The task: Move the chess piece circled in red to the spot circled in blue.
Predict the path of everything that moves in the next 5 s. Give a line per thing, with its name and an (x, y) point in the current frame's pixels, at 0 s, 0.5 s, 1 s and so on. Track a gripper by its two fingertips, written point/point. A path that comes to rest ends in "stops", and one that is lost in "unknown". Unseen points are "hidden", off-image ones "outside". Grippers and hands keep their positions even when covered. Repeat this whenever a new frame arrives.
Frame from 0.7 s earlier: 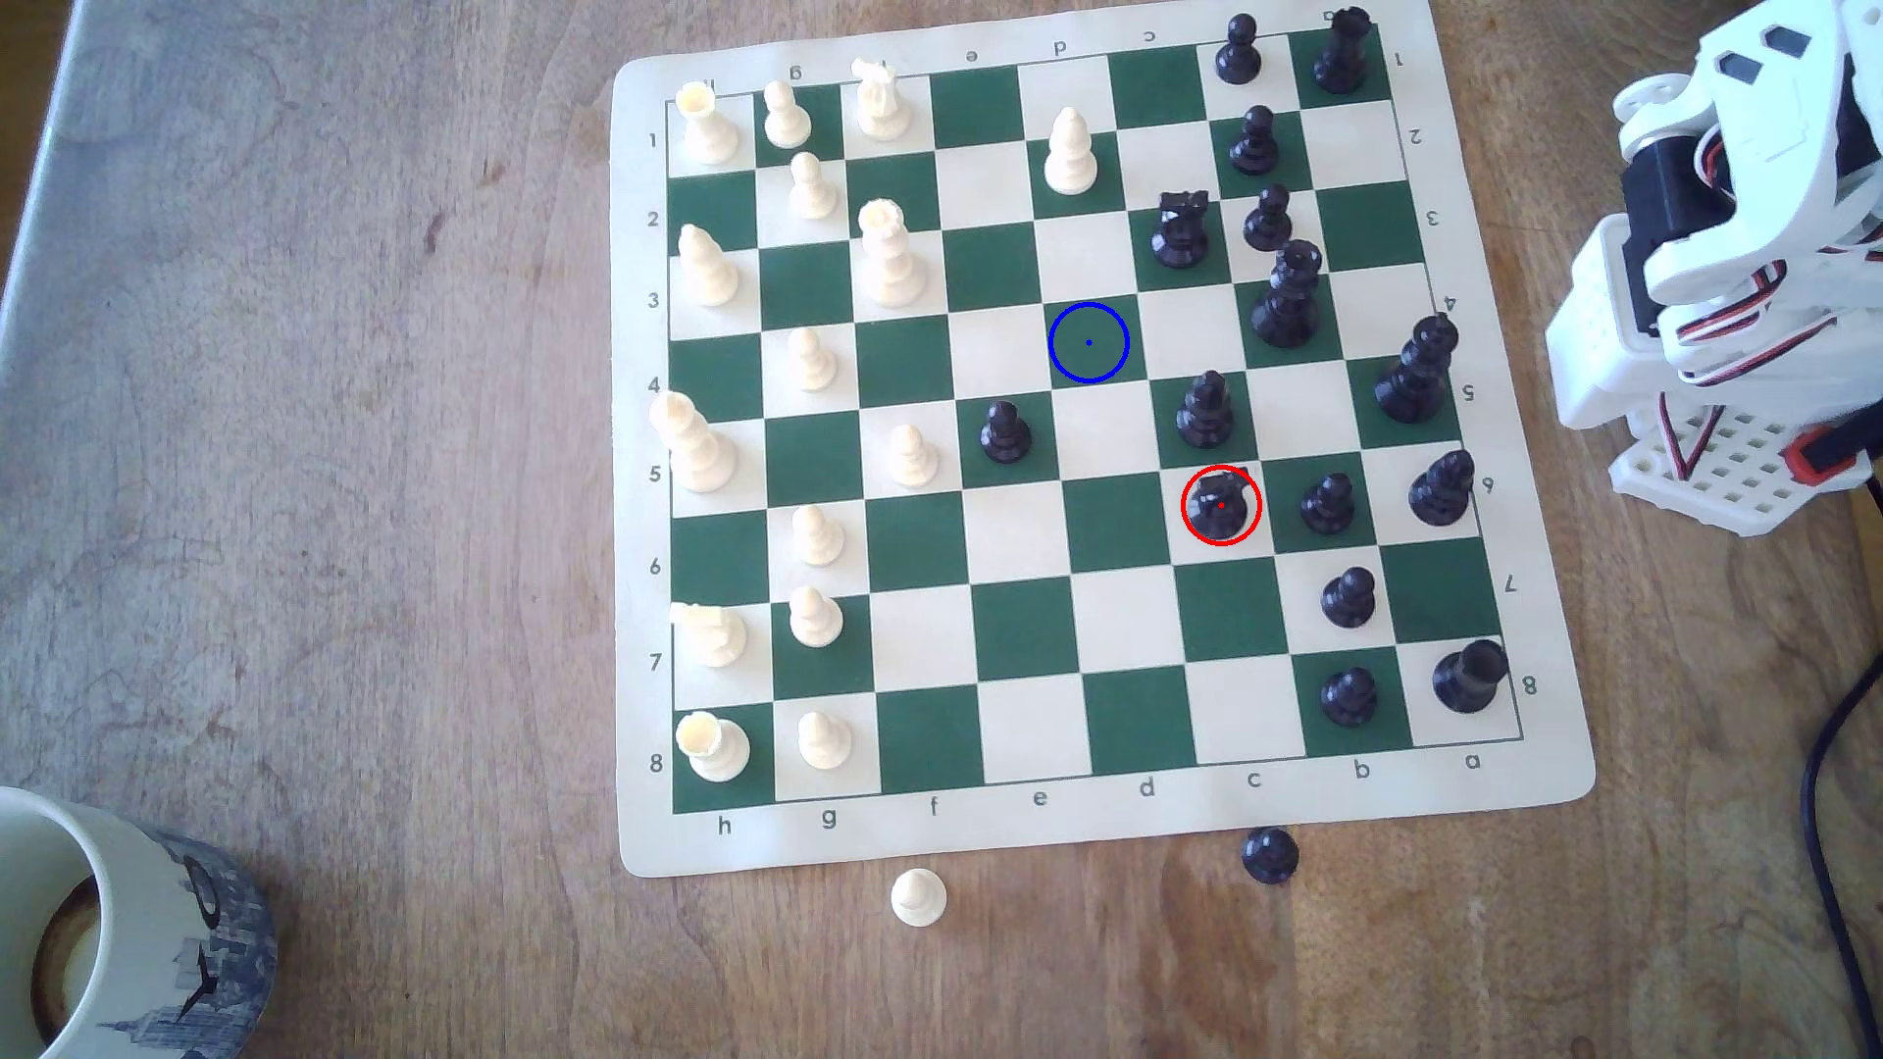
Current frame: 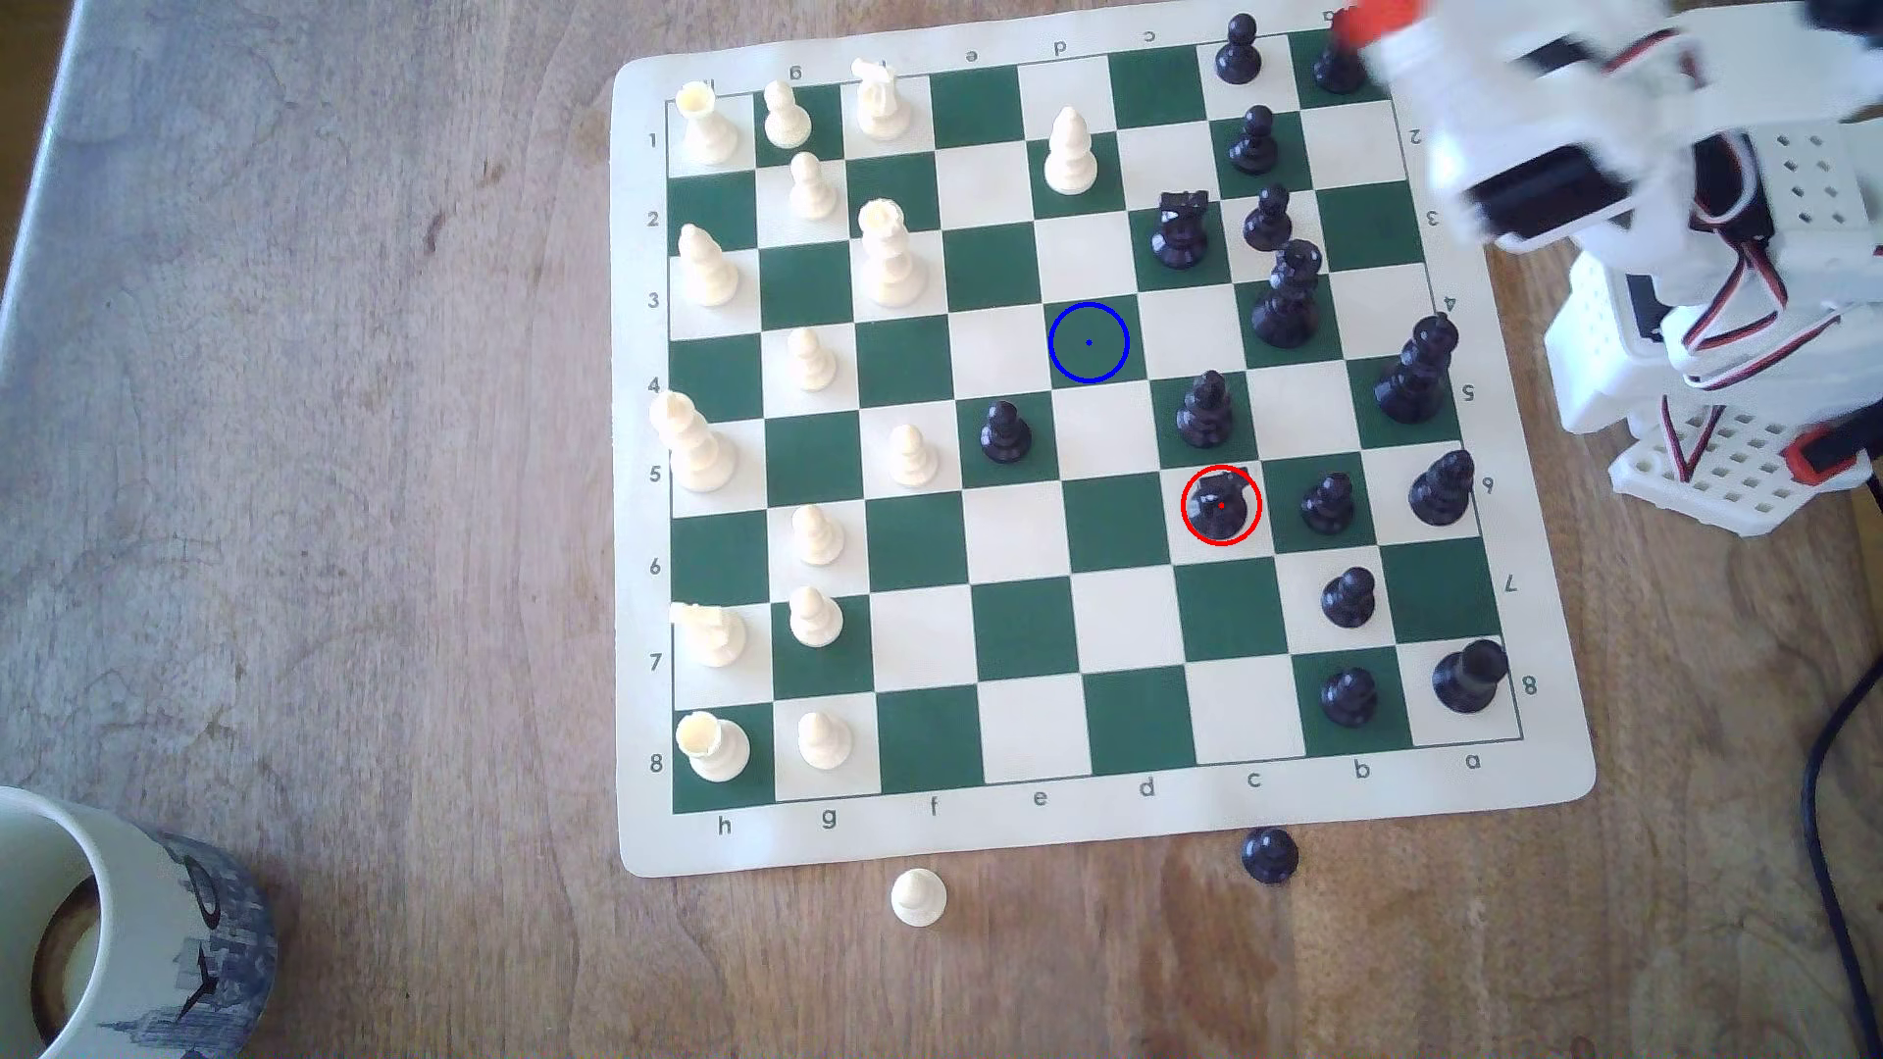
black chess knight: (1218, 503) (1218, 503) (1218, 503) (1218, 503) (1218, 503) (1218, 503) (1218, 503) (1220, 499) (1227, 480) (1141, 400) (1103, 318)
gripper: (1323, 18)/(1323, 17) (1196, 347)/(1196, 347) (1252, 423)/(1243, 398) (1260, 446)/(1239, 398) (1248, 510)/(1225, 464) (1224, 487)/(1202, 441) (1213, 501)/(1192, 458) (1214, 518)/(1205, 501) (1230, 510)/(1226, 502) (1122, 372)/(1121, 364) (1091, 334)/(1091, 327)

